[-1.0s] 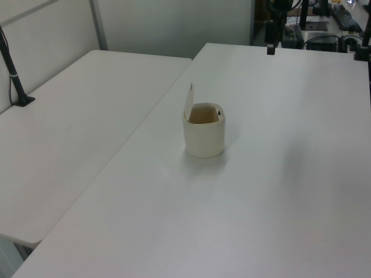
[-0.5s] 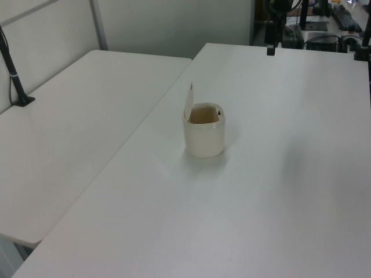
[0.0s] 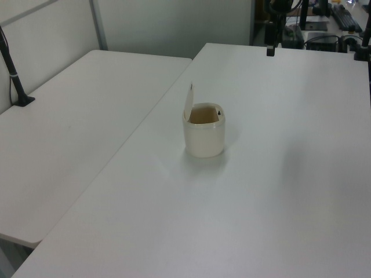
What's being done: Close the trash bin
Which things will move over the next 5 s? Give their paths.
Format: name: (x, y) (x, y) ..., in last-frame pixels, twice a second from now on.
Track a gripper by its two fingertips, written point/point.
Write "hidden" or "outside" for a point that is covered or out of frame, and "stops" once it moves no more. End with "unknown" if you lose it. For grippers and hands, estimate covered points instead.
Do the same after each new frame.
cream trash bin lid: (189, 103) (189, 103) (189, 103) (189, 103) (189, 103) (189, 103) (189, 103) (189, 103) (191, 103) (200, 109) (203, 113)
gripper: (278, 43)/(271, 56) (276, 44)/(269, 57) (276, 44)/(269, 57) (276, 46)/(269, 58) (272, 58)/(270, 61) (253, 55)/(253, 56) (209, 59)/(208, 59) (180, 75)/(180, 76) (188, 92)/(188, 92) (205, 101)/(205, 101) (209, 109)/(209, 109)

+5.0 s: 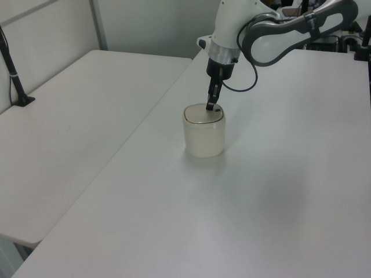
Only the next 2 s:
gripper: (209, 109)/(209, 109) (209, 110)/(209, 111) (228, 96)/(228, 96) (256, 58)/(256, 59) (273, 46)/(271, 50)

